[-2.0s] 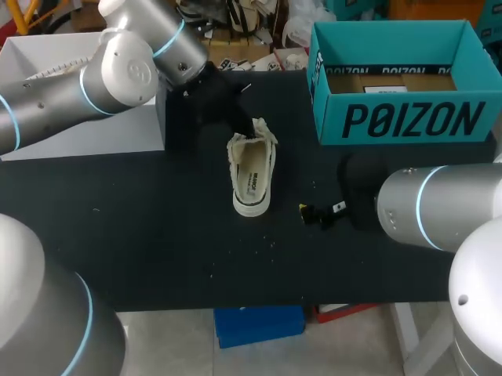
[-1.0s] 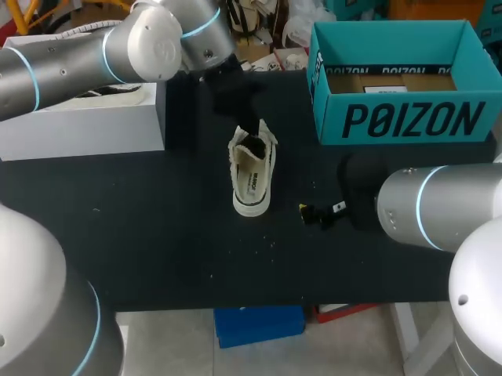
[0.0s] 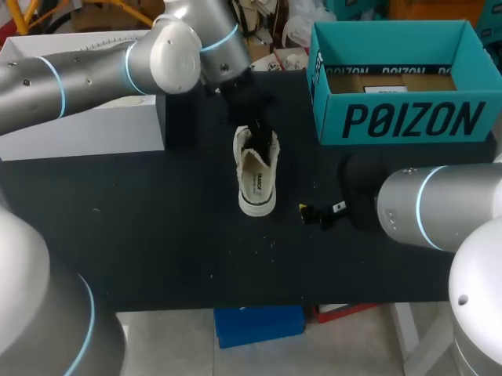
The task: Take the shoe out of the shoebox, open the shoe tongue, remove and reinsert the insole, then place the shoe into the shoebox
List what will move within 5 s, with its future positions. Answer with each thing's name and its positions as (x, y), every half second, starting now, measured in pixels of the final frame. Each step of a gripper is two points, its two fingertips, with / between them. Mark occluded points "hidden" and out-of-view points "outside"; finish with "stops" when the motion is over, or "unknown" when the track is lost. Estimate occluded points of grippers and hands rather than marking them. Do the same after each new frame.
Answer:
robot's left gripper: (271, 145)/(271, 145) (243, 139)/(243, 139) (244, 141)/(242, 142) (226, 134)/(199, 150) (231, 129)/(200, 151) (213, 121)/(194, 145) (189, 123)/(185, 146) (163, 138)/(159, 167) (147, 141)/(147, 173) stops
robot's right gripper: (303, 210)/(340, 194) (303, 210)/(340, 194) (303, 210)/(340, 194) (303, 210)/(340, 194) (303, 210)/(340, 194) (303, 210)/(340, 194) (303, 210)/(340, 194) (303, 210)/(340, 194) (301, 194)/(338, 173) (287, 182)/(314, 147) (262, 169)/(289, 140)

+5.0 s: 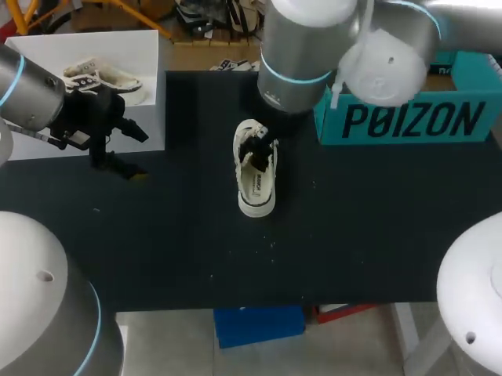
black and cream canvas sneaker: (256, 168) (256, 168) (256, 168) (256, 168) (256, 168) (256, 168) (259, 157) (265, 139) (270, 121) (285, 89) (310, 72)
robot's right gripper: (262, 169)/(289, 140) (253, 159)/(283, 141) (257, 151)/(293, 142) (255, 150)/(291, 144) (261, 152)/(278, 150) (263, 158)/(278, 156) (261, 167)/(275, 164) (261, 161)/(262, 161) (274, 119)/(274, 119) (299, 72)/(300, 72) (314, 64)/(314, 64)

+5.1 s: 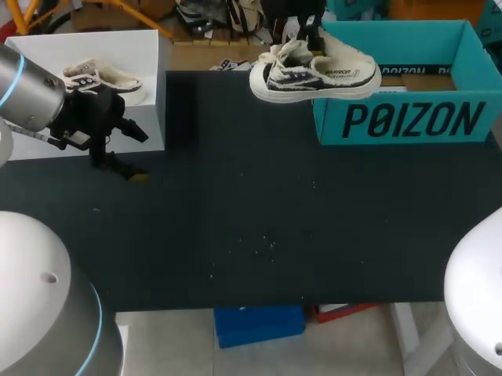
black and cream canvas sneaker: (316, 70) (347, 47) (383, 42) (396, 54) (399, 68) (398, 81) (396, 91) (393, 96) (390, 101) stops
robot's right gripper: (320, 58)/(320, 58) (352, 34)/(352, 34) (394, 28)/(394, 28) (401, 43)/(401, 43) (406, 58)/(406, 58) (401, 75)/(401, 75) (399, 87)/(399, 87) (398, 93)/(397, 88) (406, 72)/(407, 56) (403, 42)/(411, 27) (381, 64)/(395, 49)

